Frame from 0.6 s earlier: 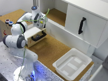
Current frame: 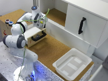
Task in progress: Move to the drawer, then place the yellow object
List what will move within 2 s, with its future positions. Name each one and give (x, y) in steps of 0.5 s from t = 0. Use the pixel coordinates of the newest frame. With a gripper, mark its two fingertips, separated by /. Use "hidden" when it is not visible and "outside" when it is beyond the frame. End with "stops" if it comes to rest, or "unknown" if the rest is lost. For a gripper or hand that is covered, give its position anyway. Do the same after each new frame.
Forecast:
gripper: (43, 22)/(41, 21) (43, 22)/(41, 21) (43, 22)/(41, 21) (43, 21)/(41, 21) (40, 21)/(37, 21)

